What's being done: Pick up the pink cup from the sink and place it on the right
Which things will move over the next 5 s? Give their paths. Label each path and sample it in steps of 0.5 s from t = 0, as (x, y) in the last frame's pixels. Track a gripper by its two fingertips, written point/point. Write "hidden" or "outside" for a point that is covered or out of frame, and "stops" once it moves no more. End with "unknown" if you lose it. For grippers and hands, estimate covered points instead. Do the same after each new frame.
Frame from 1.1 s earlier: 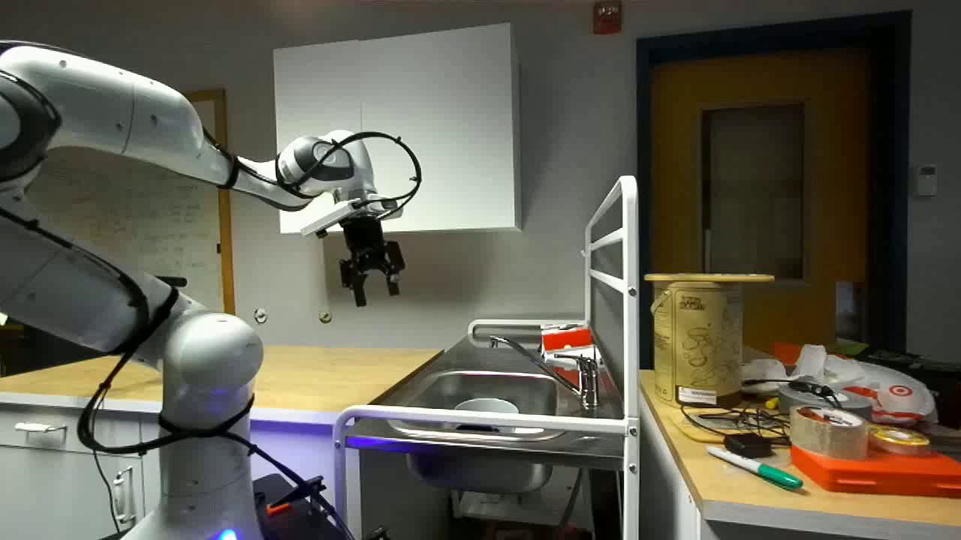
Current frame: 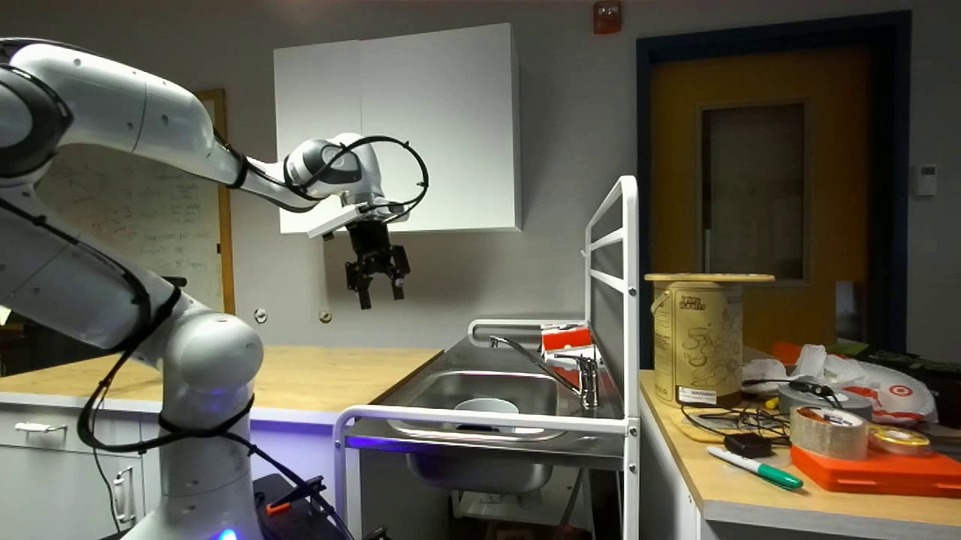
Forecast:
gripper: (400, 299)/(369, 307) (439, 321)/(410, 324) (470, 355)/(447, 349) (483, 388)/(466, 380) (493, 409)/(478, 401) (493, 419)/(481, 407) (486, 420)/(478, 406) (464, 415)/(459, 402) (437, 406)/(433, 396) (462, 420)/(457, 408) (486, 422)/(477, 409)

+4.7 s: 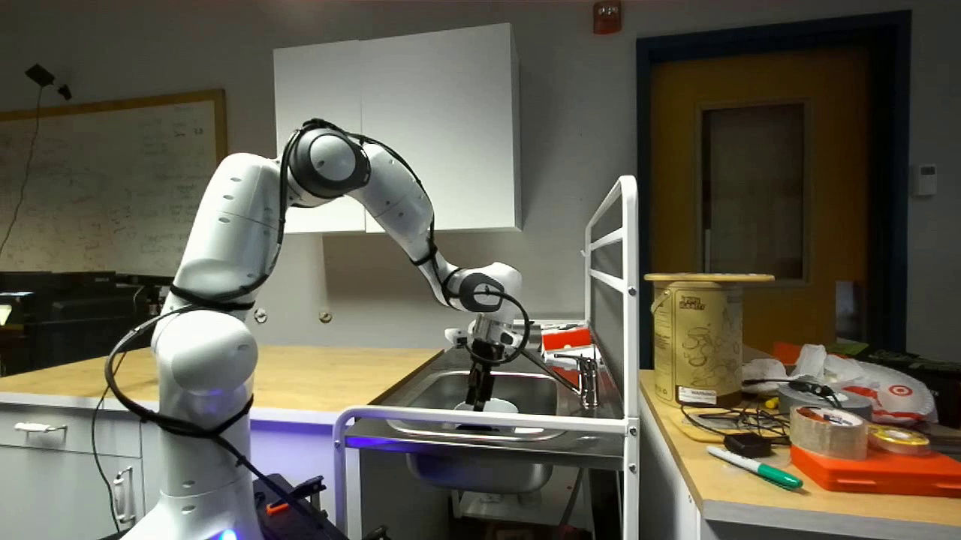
pink cup: (478, 447) (478, 447) (478, 447) (478, 447) (478, 447) (478, 447) (478, 447) (480, 432) (493, 391) (529, 347) (557, 362)
gripper: (476, 416)/(469, 404) (488, 432)/(479, 418) (486, 427)/(477, 414) (480, 415)/(471, 402) (474, 437)/(466, 422) (468, 447)/(463, 436) (468, 439)/(467, 437) (474, 426)/(473, 425) (484, 384)/(483, 383) (518, 330)/(516, 330) (547, 350)/(545, 349)

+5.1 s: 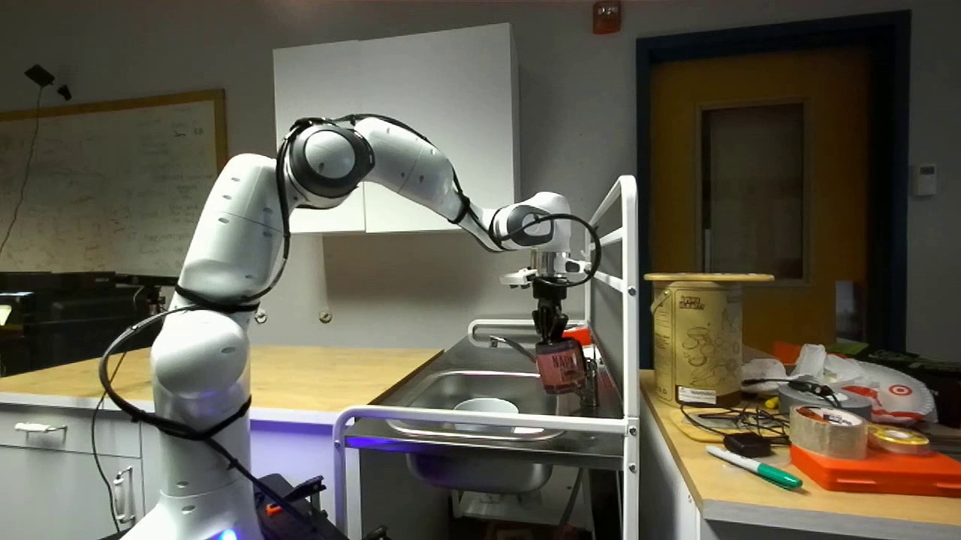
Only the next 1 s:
pink cup: (560, 366) (576, 389) (578, 395)
gripper: (550, 354)/(548, 353) (566, 377)/(564, 376) (567, 382)/(563, 380)

